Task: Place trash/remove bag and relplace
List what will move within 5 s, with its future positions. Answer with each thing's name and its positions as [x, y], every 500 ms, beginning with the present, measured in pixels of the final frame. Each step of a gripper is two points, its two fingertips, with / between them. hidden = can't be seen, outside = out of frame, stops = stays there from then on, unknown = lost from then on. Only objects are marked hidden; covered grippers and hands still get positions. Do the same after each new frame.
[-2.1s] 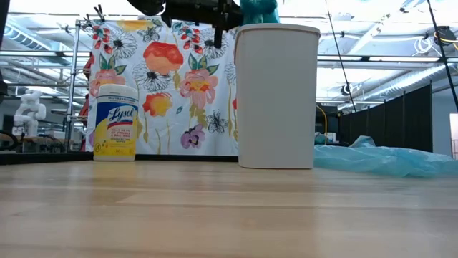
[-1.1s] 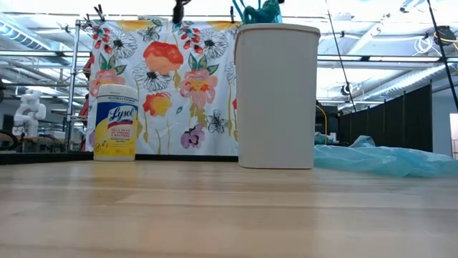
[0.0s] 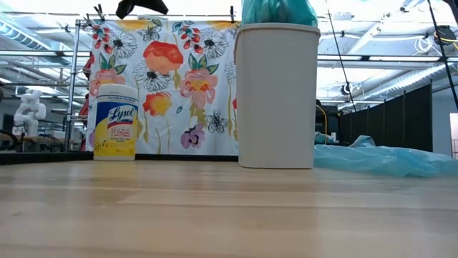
filled teal drawstring trash bag: [279, 7] [301, 4] [392, 11] [352, 59] [368, 89] [379, 108] [379, 119] [379, 121] [379, 119] stops
robot's left gripper: [167, 13]/[167, 13] [158, 20]/[158, 20] [158, 19]/[158, 19] [159, 19]/[159, 19] [165, 19]/[165, 19] [165, 28]/[165, 28] [163, 35]/[163, 35] stops
robot's right gripper: outside outside outside outside outside [373, 76]/[373, 76] [386, 135]/[389, 136] [357, 90]/[367, 97] [345, 40]/[354, 47] [360, 50]/[369, 56] [371, 20]/[380, 34]

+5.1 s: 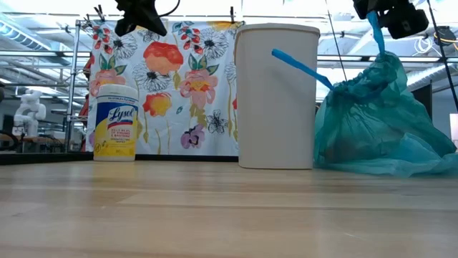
empty light blue bin liner: [384, 161] [384, 161] [384, 161] [384, 161] [384, 161] [384, 161] [384, 161] [384, 161] [384, 161] [381, 158] [372, 148]
robot's left gripper: [164, 34]/[164, 34] [164, 34]/[164, 34] [164, 35]/[164, 35] [165, 39]/[165, 39] [165, 38]/[165, 38] [169, 39]/[169, 39] [174, 41]/[174, 41] [175, 38]/[175, 38] [176, 32]/[176, 32] stops
robot's right gripper: [370, 14]/[380, 29] [372, 40]/[384, 49] [395, 17]/[409, 28] [393, 21]/[407, 31] [364, 9]/[373, 18] [327, 49]/[332, 52] [328, 94]/[336, 96] [322, 132]/[339, 133] [324, 161]/[340, 160] [339, 161]/[339, 161] [349, 116]/[349, 116]

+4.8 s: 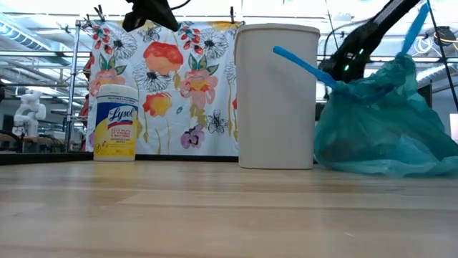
filled teal drawstring trash bag: [381, 118] [398, 112] [426, 116] [429, 120] [426, 121] stops
empty light blue bin liner: [379, 157] [360, 135] [351, 108] [338, 75] [336, 32] [332, 5] [291, 3] [264, 6] [258, 9] [254, 11] [251, 14]
robot's left gripper: [177, 30]/[177, 30] [177, 31]/[177, 31] [177, 32]/[177, 32] [177, 33]/[177, 33] [177, 34]/[177, 34] [178, 36]/[178, 36] [171, 41]/[171, 41] [169, 42]/[169, 42] [166, 44]/[166, 44] [170, 42]/[170, 42] [193, 17]/[193, 17]
robot's right gripper: [345, 137]/[345, 137] [351, 84]/[351, 84] [346, 40]/[346, 40] [332, 3]/[332, 3] outside outside outside outside outside outside outside

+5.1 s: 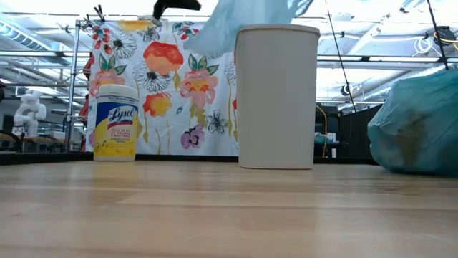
empty light blue bin liner: [250, 14] [255, 14] [264, 14] [280, 15] [288, 17] [272, 19] [286, 19] [281, 22] [279, 29] [286, 23] [279, 34]
robot's left gripper: [200, 11]/[200, 11] [238, 3]/[238, 3] outside outside [257, 5]/[258, 4] [230, 17]/[230, 15] [184, 10]/[185, 9] outside outside outside [204, 9]/[204, 8]
robot's right gripper: outside outside outside outside outside outside outside outside outside outside outside/[257, 6]

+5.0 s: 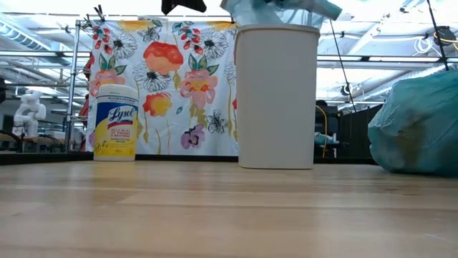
robot's left gripper: [204, 9]/[204, 8] outside [234, 5]/[234, 3] outside [228, 20]/[228, 20] [218, 35]/[218, 35] [217, 35]/[217, 35] [213, 28]/[213, 28] [207, 17]/[207, 17] [198, 33]/[198, 33] [194, 38]/[194, 38]
robot's right gripper: outside/[257, 6] outside/[254, 7] outside/[252, 5] outside/[251, 4] [262, 2]/[264, 13] outside outside outside outside outside [273, 7]/[273, 12]

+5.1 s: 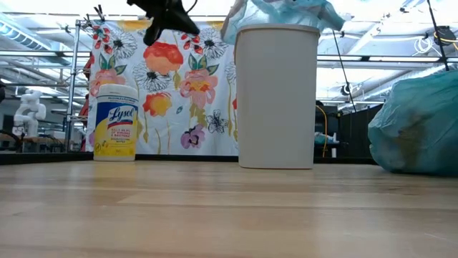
empty light blue bin liner: [279, 39] [279, 39] [280, 38] [281, 37] [282, 36] [281, 39] [282, 41] [283, 42] [280, 41] [271, 35] [263, 41]
robot's left gripper: [197, 34]/[197, 34] [213, 20]/[213, 20] [216, 23]/[216, 23] [215, 26]/[215, 26] [215, 17]/[215, 17] outside outside [217, 46]/[217, 46] [229, 32]/[229, 32] [244, 9]/[244, 9] [219, 39]/[219, 39]
robot's right gripper: [279, 13]/[278, 18] [273, 9]/[273, 13] [279, 18]/[278, 21] [292, 32]/[292, 32] [279, 28]/[279, 28] [266, 37]/[266, 37] [267, 38]/[267, 38] [278, 48]/[278, 48] [284, 52]/[284, 52] [257, 21]/[257, 21] [266, 29]/[266, 29]

